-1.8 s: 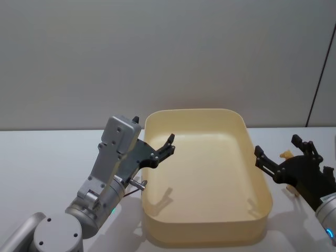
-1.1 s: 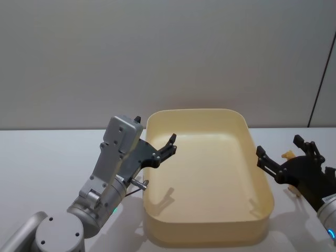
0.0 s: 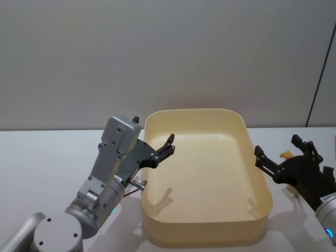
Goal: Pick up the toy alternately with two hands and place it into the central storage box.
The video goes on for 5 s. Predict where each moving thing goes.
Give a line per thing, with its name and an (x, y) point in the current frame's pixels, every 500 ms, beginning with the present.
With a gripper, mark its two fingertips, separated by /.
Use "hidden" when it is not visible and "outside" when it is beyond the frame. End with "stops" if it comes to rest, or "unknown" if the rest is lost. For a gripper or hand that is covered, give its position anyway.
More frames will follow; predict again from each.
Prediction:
black toy bear: (329, 186) (329, 186) (329, 186) (329, 186) (329, 186) (329, 186) (329, 184) (330, 180) (322, 175) (324, 152) (317, 128)
robot's right gripper: (258, 147)/(293, 136) (264, 147)/(299, 136) (285, 157)/(321, 144) (300, 173)/outside (323, 180)/outside (309, 179)/outside (303, 179)/outside (308, 179)/(331, 176) (315, 178)/(323, 177) (317, 160)/(324, 159) (313, 130)/(319, 129)

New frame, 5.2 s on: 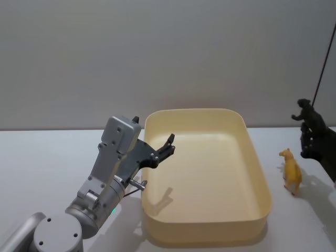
black toy bear: (312, 117) (281, 113) (237, 114) (226, 162) (224, 172) stops
robot's right gripper: (304, 123)/(310, 122) (272, 119)/(278, 117) (229, 119)/(235, 116) (198, 120)/(215, 111) (213, 120)/(238, 108) (260, 120)/(289, 109) (297, 139)/(329, 129) (301, 159)/(334, 149) (293, 170)/(325, 160) (280, 171)/(310, 162) (270, 168)/(295, 161)

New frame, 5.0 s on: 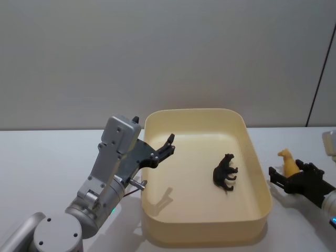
yellow toy cow: (290, 170) (282, 167) (281, 159) (278, 128) (255, 103) (216, 154) (203, 155) stops
robot's left gripper: (135, 119)/(169, 136) (135, 119)/(169, 136) (135, 119)/(169, 136) (135, 119)/(169, 136) (135, 119)/(169, 136) (135, 119)/(169, 136) (135, 119)/(169, 136) (135, 119)/(169, 136) (135, 119)/(169, 136) (135, 119)/(169, 136) (121, 127)/(155, 139)
robot's right gripper: (270, 168)/(295, 161) (273, 165)/(284, 162) (274, 157)/(284, 154) (269, 127)/(279, 123) (247, 104)/(256, 98) (214, 110)/(228, 99) (201, 117)/(223, 98) (223, 113)/(247, 96) (244, 116)/(271, 100) (251, 118)/(278, 103) (253, 118)/(280, 103)

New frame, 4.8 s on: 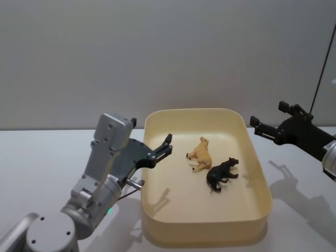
orange toy tiger: hidden hidden hidden (112, 174) (112, 174) (112, 174) (111, 174) (110, 167) (107, 140) (114, 102) (134, 83)
robot's left gripper: (132, 121)/(166, 136) (102, 137)/(137, 148) (93, 153)/(125, 165) (89, 164)/(120, 176) (90, 167)/(120, 176) (93, 168)/(120, 175) (100, 170)/(113, 174) (103, 167)/(112, 170) (97, 138)/(106, 141) (102, 95)/(111, 98) (124, 77)/(133, 80)

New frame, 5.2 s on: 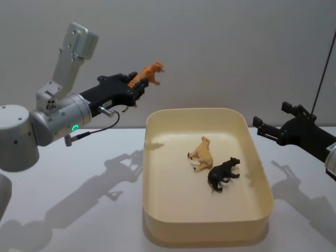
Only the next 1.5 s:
yellow toy cow: (201, 155) (201, 155) (207, 154) (209, 156)
orange toy tiger: (144, 80) (165, 94) (192, 177) (191, 180)
robot's left gripper: (133, 77)/(141, 81) (159, 90)/(165, 94) (173, 105)/(185, 117) (170, 101)/(187, 118)

